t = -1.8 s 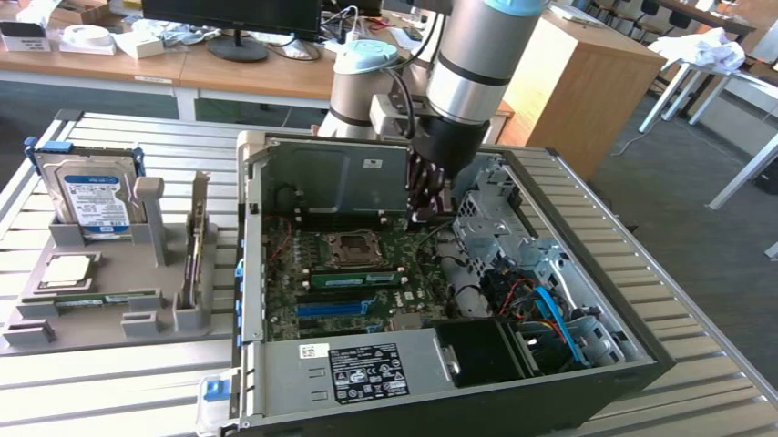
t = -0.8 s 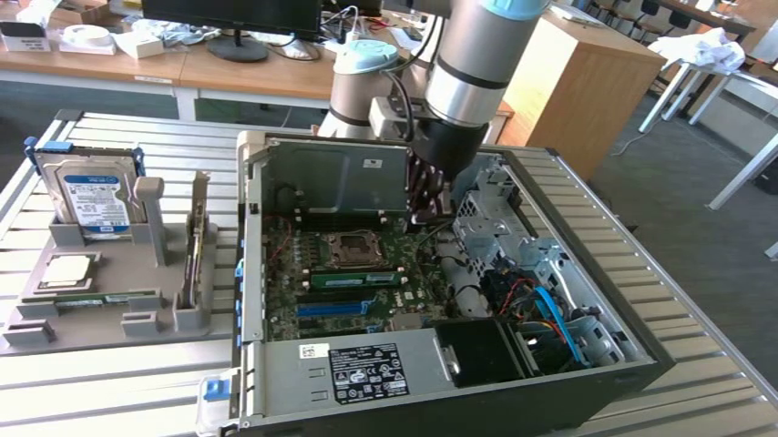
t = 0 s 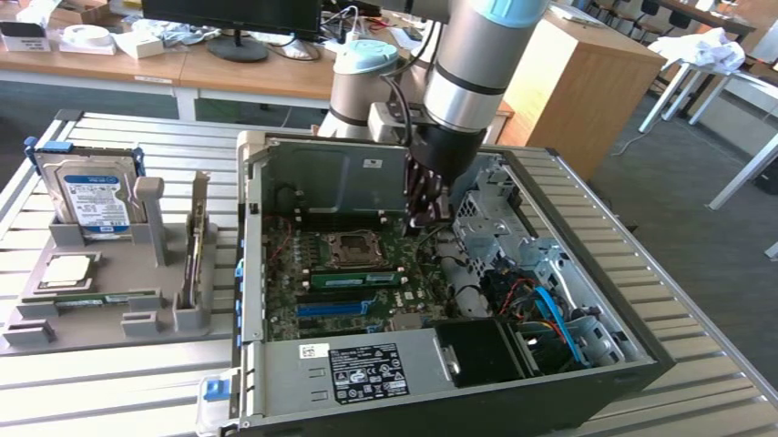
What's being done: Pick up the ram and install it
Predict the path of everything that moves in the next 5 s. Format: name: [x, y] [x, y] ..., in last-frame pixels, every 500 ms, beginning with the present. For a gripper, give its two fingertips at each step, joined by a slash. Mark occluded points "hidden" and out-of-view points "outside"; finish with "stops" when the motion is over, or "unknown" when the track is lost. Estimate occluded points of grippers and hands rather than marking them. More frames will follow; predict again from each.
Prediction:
gripper: [408, 234]/[408, 234] [407, 237]/[407, 237] [406, 239]/[407, 239] [406, 241]/[406, 241] [405, 243]/[405, 243] [405, 244]/[405, 244] [404, 245]/[404, 245] [404, 246]/[404, 246] [404, 247]/[404, 247] stops

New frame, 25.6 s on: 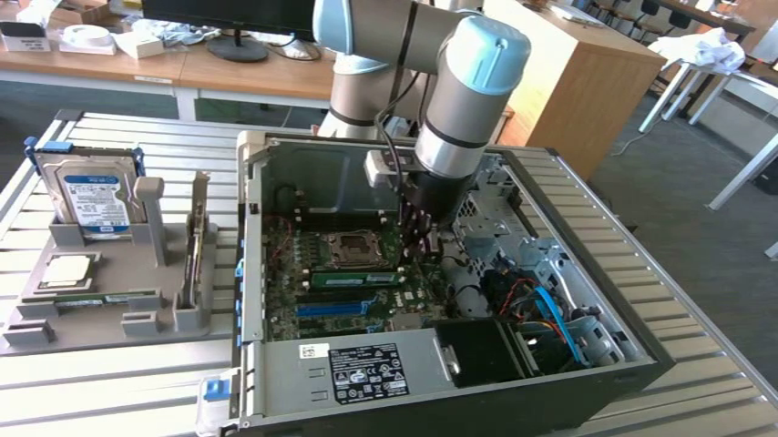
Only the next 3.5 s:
gripper: [402, 261]/[402, 261] [396, 261]/[396, 261] [386, 260]/[386, 260] [376, 260]/[376, 260] [364, 260]/[364, 260] [354, 260]/[354, 260] [344, 260]/[344, 260] [341, 260]/[341, 260]

